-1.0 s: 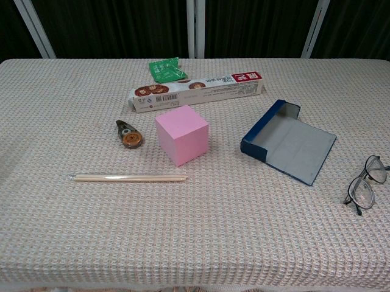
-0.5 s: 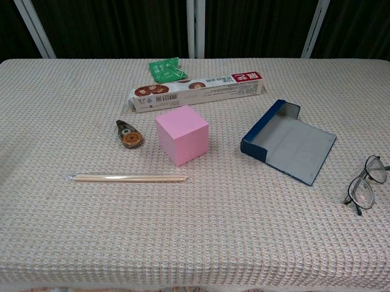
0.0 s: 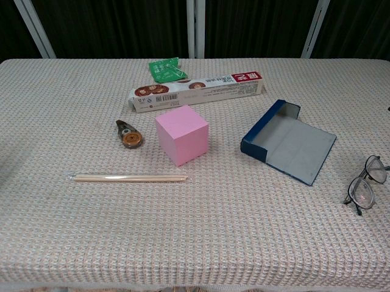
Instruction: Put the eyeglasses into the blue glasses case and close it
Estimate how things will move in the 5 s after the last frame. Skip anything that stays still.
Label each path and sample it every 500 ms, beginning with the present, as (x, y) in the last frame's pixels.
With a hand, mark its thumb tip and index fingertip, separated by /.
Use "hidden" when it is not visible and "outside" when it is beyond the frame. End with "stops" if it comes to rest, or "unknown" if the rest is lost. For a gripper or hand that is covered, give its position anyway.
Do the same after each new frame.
wire-rimmed eyeglasses: (368, 183) (368, 183) (368, 183) (368, 183) (366, 182) (359, 177) (323, 150) (291, 133) (283, 133) (279, 134) (279, 134)
five-fingered robot hand: outside (389, 172)/(360, 148) (379, 182)/(355, 161) (371, 182)/(356, 168) (364, 177)/(359, 173) (359, 171)/(356, 169) (326, 146)/(322, 145) (292, 129)/(289, 128) (285, 128)/(282, 127) (283, 131)/(252, 86) (319, 152)/(279, 105)

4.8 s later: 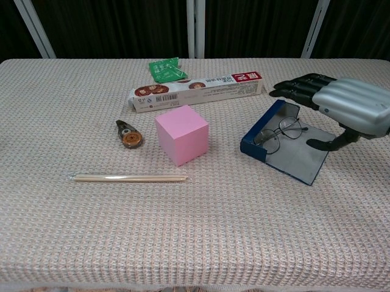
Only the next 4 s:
wire-rimmed eyeglasses: (279, 134) (279, 134) (276, 134) (264, 127) (260, 124) (256, 121) (313, 144) hidden hidden
blue glasses case: (289, 142) (289, 142) (285, 141) (273, 134) (264, 128) (257, 122) (317, 142) (316, 146) (315, 150)
five-fingered robot hand: (307, 142)/(270, 94) (337, 169)/(293, 122) (321, 162)/(280, 123) (303, 159)/(273, 133) (289, 145)/(271, 133) (277, 131)/(271, 131) (349, 134)/(339, 135) (334, 133)/(325, 132) (322, 133)/(313, 130)

